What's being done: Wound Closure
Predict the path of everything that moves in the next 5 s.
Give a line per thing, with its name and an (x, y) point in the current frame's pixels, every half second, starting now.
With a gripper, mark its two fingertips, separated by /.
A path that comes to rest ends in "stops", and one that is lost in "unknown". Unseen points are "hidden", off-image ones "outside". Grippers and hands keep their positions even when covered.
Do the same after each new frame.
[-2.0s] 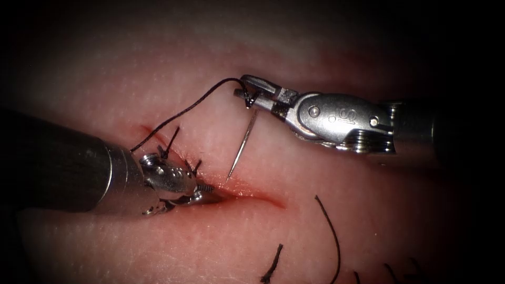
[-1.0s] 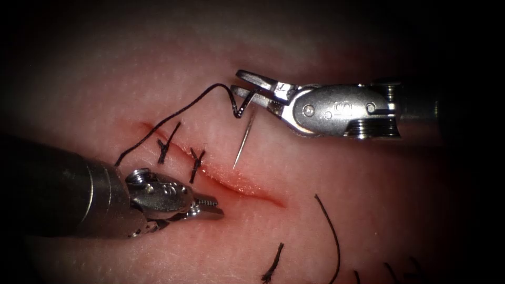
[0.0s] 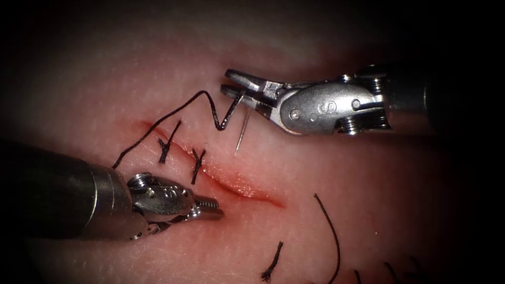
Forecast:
curved metal suture needle: (243, 122) (238, 127) (221, 150) (223, 157) (225, 165) (227, 167) (232, 161) (236, 154) (239, 147) (240, 139) (239, 137)
long black suture thread: (185, 114) (180, 122) (171, 140) (174, 143) (176, 145) (179, 144) (182, 139) (185, 134) (182, 127) (172, 117) (169, 111)
right gripper: (226, 73)/(221, 88) (218, 84)/(214, 98) (202, 114)/(198, 127) (207, 121)/(202, 134) (213, 128)/(206, 141) (218, 129)/(211, 142) (223, 122)/(216, 135) (228, 114)/(222, 127) (231, 104)/(224, 117) (230, 90)/(223, 103) (231, 88)/(223, 99)

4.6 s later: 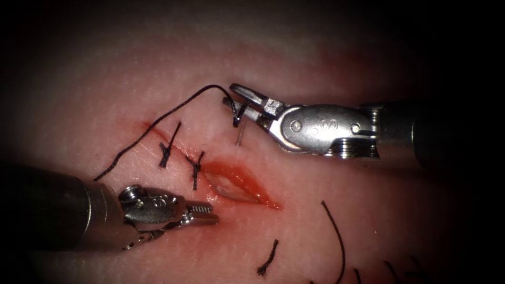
curved metal suture needle: (240, 137) (239, 137) (237, 140) (234, 147) (230, 170) (232, 166) (234, 163) (234, 163) (245, 144) (236, 162) (226, 180)
long black suture thread: (170, 115) (169, 110) (168, 109) (169, 115) (166, 126) (172, 126) (178, 125) (178, 125) (189, 123) (179, 134) (170, 145)
right gripper: (230, 87)/(223, 100) (231, 88)/(223, 98) (229, 94)/(222, 101) (223, 106)/(216, 112) (216, 139)/(208, 143) (232, 129)/(217, 144) (248, 118)/(226, 146) (239, 103)/(219, 128) (241, 107)/(235, 110) (226, 129)/(220, 133) (212, 150)/(205, 155)

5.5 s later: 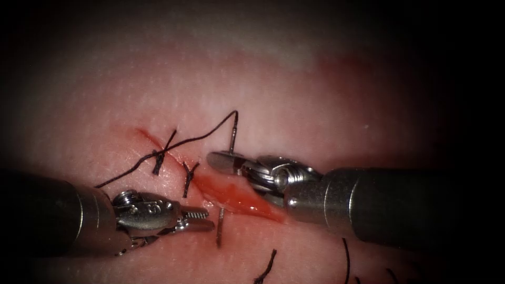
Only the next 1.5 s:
curved metal suture needle: (226, 183) (230, 172) (233, 166) (235, 166)
long black suture thread: (170, 146) (176, 140) (179, 134) (189, 128)
left gripper: (208, 213)/(215, 226) (208, 211)/(213, 223) (210, 200)/(214, 220) (233, 181)/(234, 240)
right gripper: (214, 154)/(207, 159) (236, 139)/(212, 157) (282, 123)/(264, 144) (296, 128)/(280, 148)

